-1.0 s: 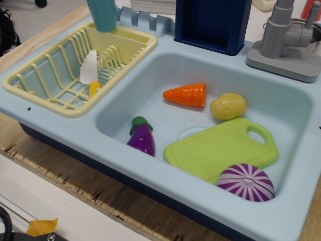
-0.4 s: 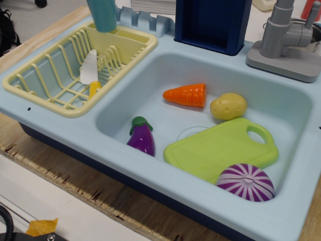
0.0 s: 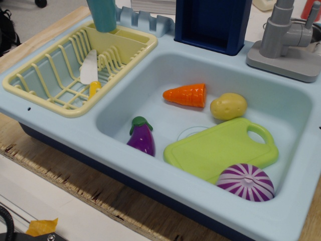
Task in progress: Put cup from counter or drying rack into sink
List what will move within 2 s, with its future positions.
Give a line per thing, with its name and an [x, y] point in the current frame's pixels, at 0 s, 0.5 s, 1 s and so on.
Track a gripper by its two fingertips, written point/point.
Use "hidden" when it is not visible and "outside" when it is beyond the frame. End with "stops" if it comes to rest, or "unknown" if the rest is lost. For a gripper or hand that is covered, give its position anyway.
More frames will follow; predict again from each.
teal cup: [103, 11] [103, 11] [104, 11] [108, 13] [142, 18]
robot gripper: outside outside [82, 9]/[99, 0] [92, 17]/[106, 8] [126, 27]/[140, 17]

